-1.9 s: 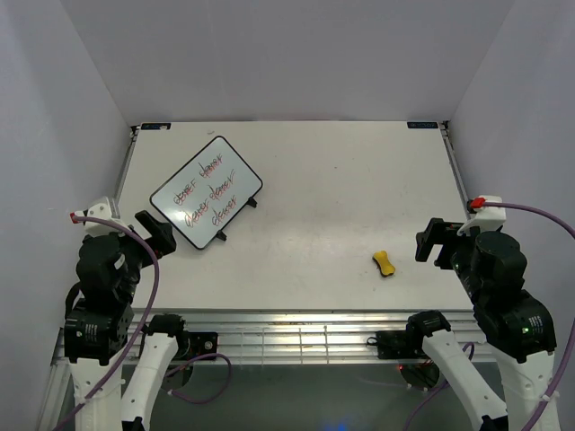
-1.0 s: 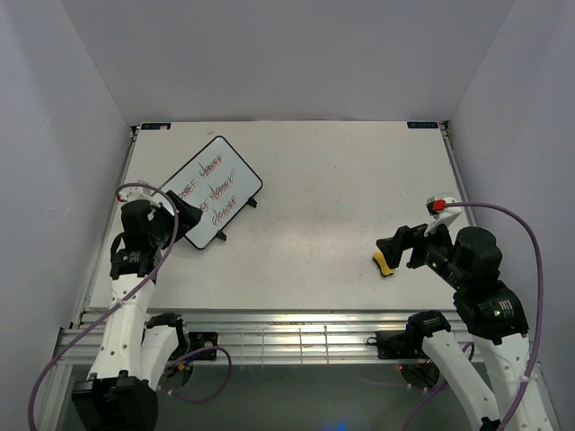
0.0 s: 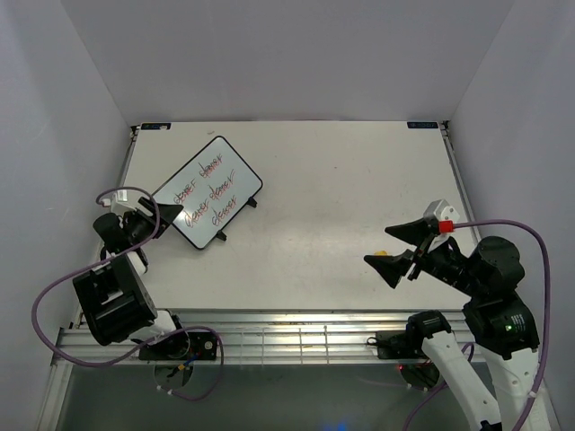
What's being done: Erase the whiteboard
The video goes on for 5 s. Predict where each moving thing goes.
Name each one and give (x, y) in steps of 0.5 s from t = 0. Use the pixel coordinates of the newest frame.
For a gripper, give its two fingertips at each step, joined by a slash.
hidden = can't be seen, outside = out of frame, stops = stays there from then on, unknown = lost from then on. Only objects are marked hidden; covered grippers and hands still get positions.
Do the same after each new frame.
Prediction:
black-framed whiteboard: (207, 192) (207, 192) (204, 190) (199, 187) (241, 186) (270, 262) (273, 281) (272, 278) stops
yellow eraser: (384, 263) (384, 263) (384, 263) (384, 263) (384, 263) (384, 263) (384, 263) (384, 263) (384, 264) (383, 259) (331, 254)
robot's left gripper: (172, 214)/(181, 205) (178, 211)/(181, 208) (180, 205)/(180, 205) (175, 198)/(176, 198) (208, 179)/(209, 179) (245, 256)/(245, 255) stops
robot's right gripper: (365, 254)/(385, 228) (367, 261)/(385, 231) (368, 261)/(387, 229) (368, 258)/(387, 227) (367, 217)/(393, 214) (380, 232)/(410, 233) (373, 251)/(397, 249) (373, 257)/(394, 255) (376, 263)/(391, 262) (378, 259)/(388, 258) (333, 247)/(342, 244)

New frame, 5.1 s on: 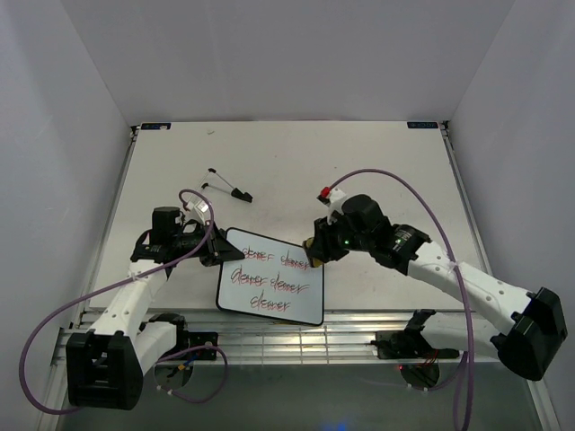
black-framed whiteboard: (270, 277) (269, 266) (269, 264) (270, 265) (269, 269) (267, 273) stops
yellow eraser: (313, 252) (266, 256) (251, 243) (249, 240) (269, 247) (270, 254) (251, 256) (269, 263) (278, 265) (282, 263) (304, 264)
robot's left gripper: (243, 255)/(243, 255) (240, 244)/(241, 244) (241, 244)/(242, 244) (241, 248)/(242, 247) (241, 250)/(242, 250) (241, 253)/(241, 252) (239, 251)/(240, 251) (239, 252)/(240, 252) (238, 250)/(239, 250) stops
robot's right gripper: (309, 252)/(316, 248) (249, 251)/(257, 244) (240, 237)/(249, 231) (246, 238)/(255, 234) (273, 248)/(282, 245) (259, 255)/(267, 251) (243, 257)/(252, 252) (270, 264)/(279, 261) (276, 268)/(284, 265) (268, 258)/(276, 255) (299, 264)/(307, 262)

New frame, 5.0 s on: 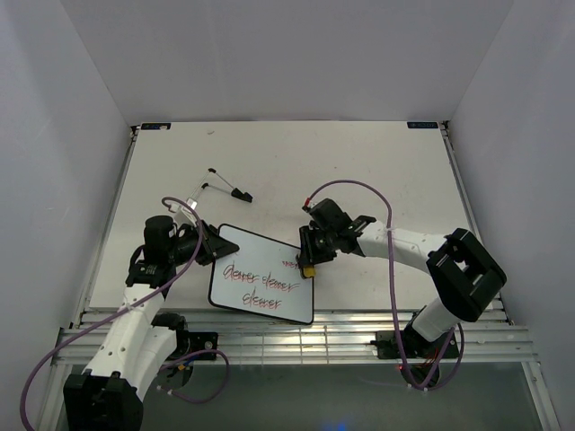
yellow eraser: (306, 265) (274, 258) (291, 258) (297, 258) (274, 249) (299, 250) (310, 247) (277, 267) (243, 281) (237, 282) (249, 273)
robot's right gripper: (300, 264)/(308, 263) (267, 256)/(274, 253) (288, 257)/(296, 255) (291, 257)/(299, 256) (266, 248)/(274, 245) (298, 251)/(306, 250) (311, 249)/(319, 248) (272, 269)/(279, 264) (235, 281)/(242, 274) (230, 284)/(238, 277) (246, 270)/(253, 264)

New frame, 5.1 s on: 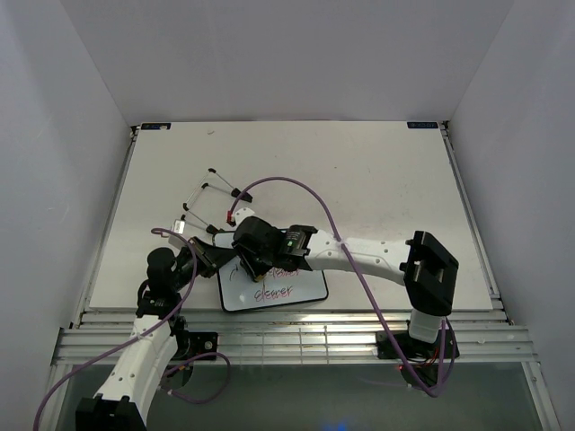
yellow eraser: (252, 270) (233, 282) (272, 270) (239, 276) (274, 274) (274, 278) (254, 284) (295, 275) (293, 276) (276, 281) (290, 285)
robot's right gripper: (248, 269)/(256, 262) (227, 282)/(234, 275) (262, 270)/(270, 264) (237, 276)/(245, 270) (252, 269)/(260, 264) (287, 274)/(295, 271) (223, 290)/(231, 284) (300, 273)/(308, 270) (294, 273)/(301, 270) (264, 277)/(271, 272) (290, 283)/(299, 279)

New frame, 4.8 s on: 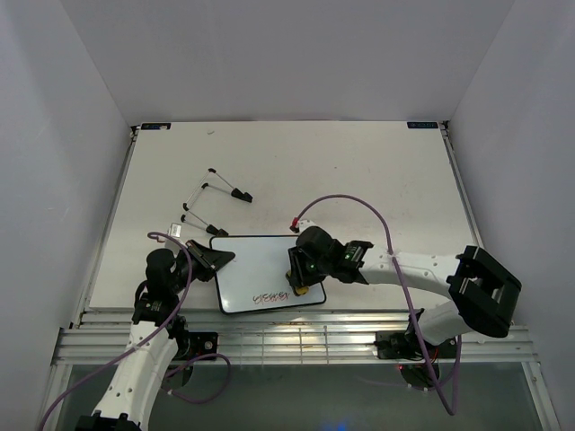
black-framed whiteboard: (268, 274) (265, 271) (265, 270) (265, 270) (264, 271) (265, 273) (262, 272) (243, 244) (209, 237) (213, 244) (258, 238)
yellow eraser: (297, 282) (275, 290) (238, 293) (259, 286) (253, 279) (248, 278) (307, 264) (338, 248) (317, 241) (312, 242) (312, 242)
robot's left gripper: (232, 254)/(232, 253) (231, 253)/(232, 252) (230, 253)/(231, 252) (230, 253)/(231, 253) (230, 254)/(230, 253) (230, 257)/(230, 256) (229, 253)/(230, 252) (208, 223)/(209, 222) (177, 212)/(178, 212) (182, 217)/(184, 217) (229, 209)/(230, 209)
robot's right gripper: (291, 281)/(299, 278) (268, 289)/(277, 285) (233, 292)/(241, 287) (264, 281)/(272, 277) (246, 280)/(254, 274) (237, 279)/(245, 273) (300, 262)/(308, 260) (334, 245)/(342, 243) (315, 238)/(323, 236) (303, 240)/(326, 235) (346, 233)/(371, 227)

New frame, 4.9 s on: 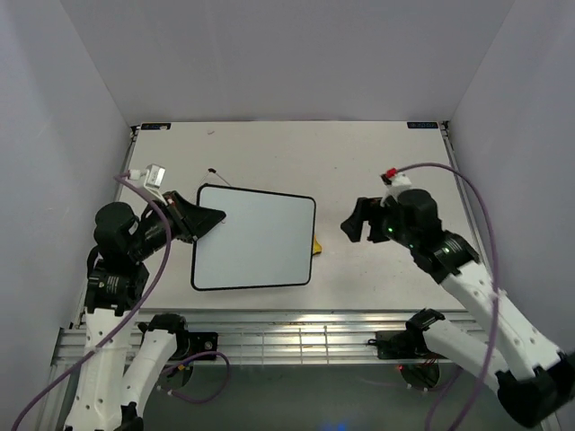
black-framed whiteboard: (254, 238) (278, 235) (282, 249) (285, 256) (293, 253) (308, 241) (354, 223) (402, 220) (401, 236) (394, 242) (386, 244)
robot's left gripper: (223, 211)/(224, 211) (245, 203)/(245, 203) (244, 212)/(244, 212) (245, 217)/(245, 218) (246, 217)/(246, 218) (246, 205)/(244, 212) (224, 190)/(238, 184) (286, 241)/(314, 235) (295, 248)/(316, 241) (303, 242)/(319, 236) (307, 241)/(311, 240)
robot's right gripper: (341, 225)/(366, 222) (349, 271)/(366, 253) (347, 283)/(352, 261) (339, 265)/(338, 256) (340, 256)/(340, 256) (351, 240)/(351, 240) (377, 229)/(378, 228) (424, 232)/(425, 232) (419, 245)/(420, 245) (411, 249)/(412, 249) (409, 249)/(410, 249)

